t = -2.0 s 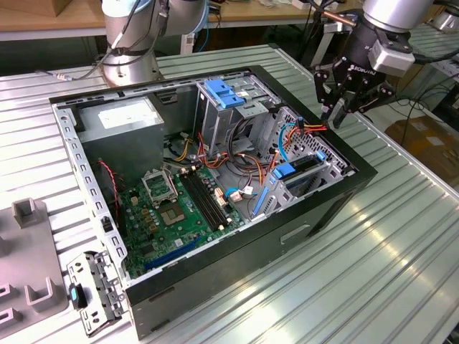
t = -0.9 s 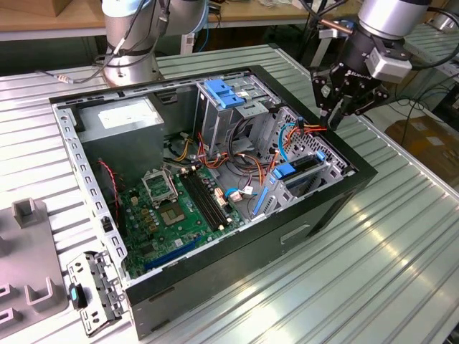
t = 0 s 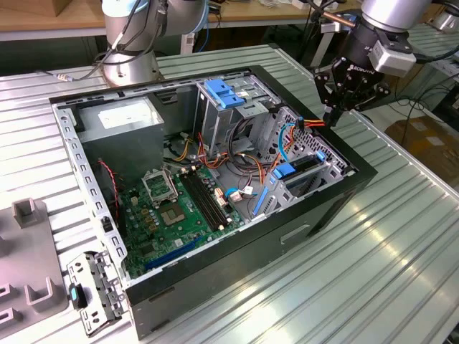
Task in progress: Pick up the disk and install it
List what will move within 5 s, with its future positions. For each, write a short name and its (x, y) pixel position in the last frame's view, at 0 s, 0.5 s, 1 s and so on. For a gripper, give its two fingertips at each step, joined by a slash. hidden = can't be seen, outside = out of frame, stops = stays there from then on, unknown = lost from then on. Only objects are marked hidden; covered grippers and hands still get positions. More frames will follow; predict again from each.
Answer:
black power connector with coloured wires: (328, 124) (327, 124) (326, 125) (325, 125) (323, 126) (322, 127) (320, 128) (319, 128) stops
gripper: (329, 120)/(332, 120) (326, 121)/(330, 121) (326, 121)/(329, 122) (326, 121)/(329, 122) (326, 121)/(329, 122) (323, 122)/(327, 123) (323, 122)/(327, 123) (320, 123)/(323, 125) stops

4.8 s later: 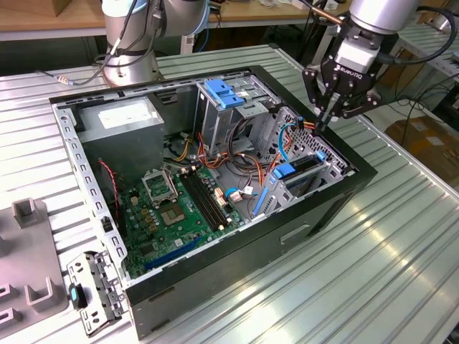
black power connector with coloured wires: (318, 130) (317, 130) (316, 130) (315, 131) (314, 131) (313, 132) (310, 134) (308, 143) (307, 149) stops
gripper: (319, 124)/(323, 126) (319, 125)/(323, 126) (318, 125)/(321, 127) (317, 126)/(320, 128) (317, 126)/(320, 128) (317, 126)/(320, 128) (313, 129)/(316, 131) (309, 137)/(312, 139) (310, 146)/(313, 148) stops

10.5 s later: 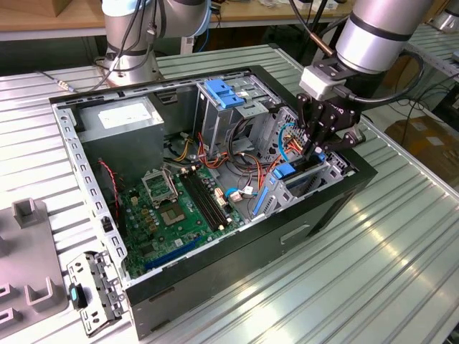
gripper: (308, 152)/(311, 155) (309, 151)/(312, 154) (309, 147)/(315, 153) (312, 150)/(312, 150) (312, 150)/(312, 150) (312, 150)/(312, 150) (312, 150)/(312, 150) (310, 150)/(310, 151) (309, 150)/(309, 151) (312, 144)/(313, 144) (313, 137)/(314, 138)

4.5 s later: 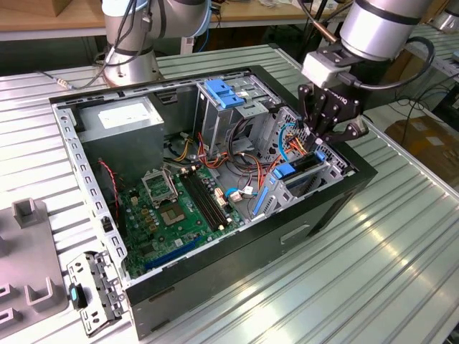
gripper: (312, 144)/(313, 144) (313, 137)/(314, 138) (309, 138)/(309, 138) (309, 134)/(309, 134) (309, 127)/(309, 127) (305, 122)/(305, 122) (299, 116)/(299, 117) (299, 117)/(299, 117) (299, 117)/(300, 117) (300, 117)/(309, 122) (296, 114)/(305, 119)

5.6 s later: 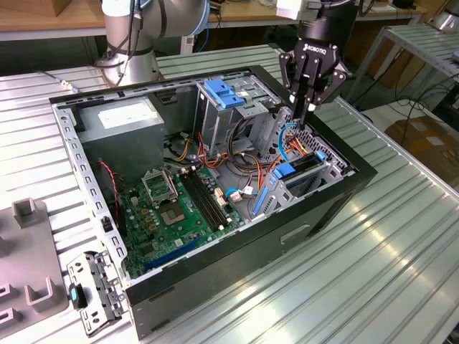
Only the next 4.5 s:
blue SATA cable's connector: (301, 124) (300, 126) (299, 127) (299, 129) (298, 131) (297, 133) (296, 135) (295, 138) (296, 142) (297, 145)
gripper: (298, 118)/(307, 123) (300, 123)/(305, 125) (301, 123)/(303, 124) (299, 123)/(305, 126) (300, 124)/(303, 125) (302, 129)/(304, 131) (298, 132)/(300, 133) (297, 134)/(300, 136) (299, 138)/(301, 140) (299, 142)/(302, 143)

